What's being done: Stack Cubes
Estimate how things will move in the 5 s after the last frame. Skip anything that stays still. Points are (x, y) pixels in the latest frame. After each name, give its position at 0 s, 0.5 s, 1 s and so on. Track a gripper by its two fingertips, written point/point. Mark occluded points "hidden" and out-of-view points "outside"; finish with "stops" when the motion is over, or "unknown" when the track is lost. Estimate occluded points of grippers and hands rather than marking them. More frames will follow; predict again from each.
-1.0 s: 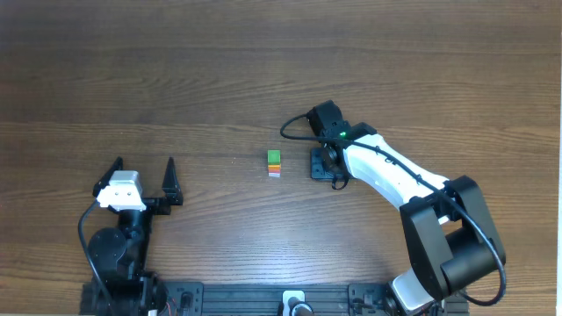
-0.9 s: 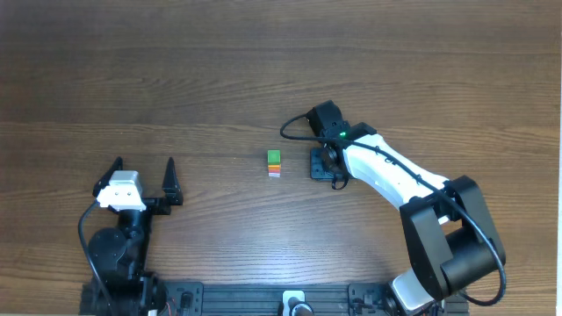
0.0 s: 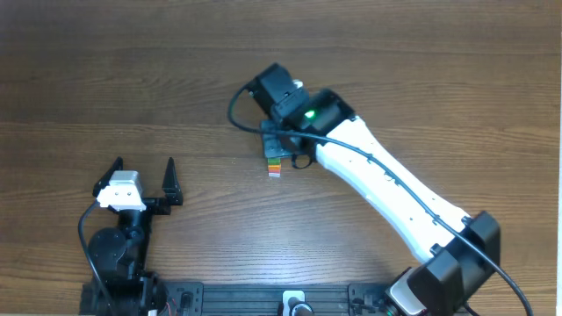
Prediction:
robot's right gripper: (280, 141)/(287, 140) (273, 156)/(279, 156) (272, 156)/(279, 156) (271, 157)/(278, 157) (271, 157)/(277, 157) (271, 157)/(277, 157) (270, 155)/(276, 155) (270, 156)/(277, 156) (269, 156)/(278, 156) (253, 157)/(295, 155) (303, 82)/(347, 87)

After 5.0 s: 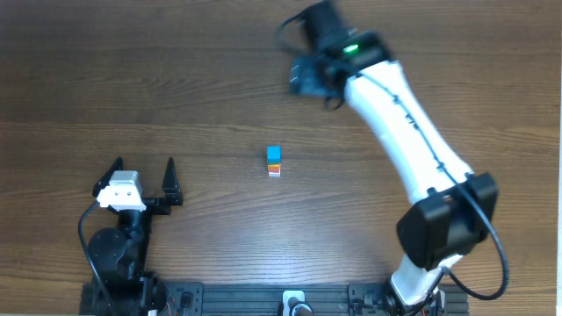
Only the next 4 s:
robot's right gripper: (303, 82)/(347, 87) (384, 86)/(429, 97) (401, 141)/(450, 149) (399, 155)/(450, 160) (390, 161)/(437, 165) stops

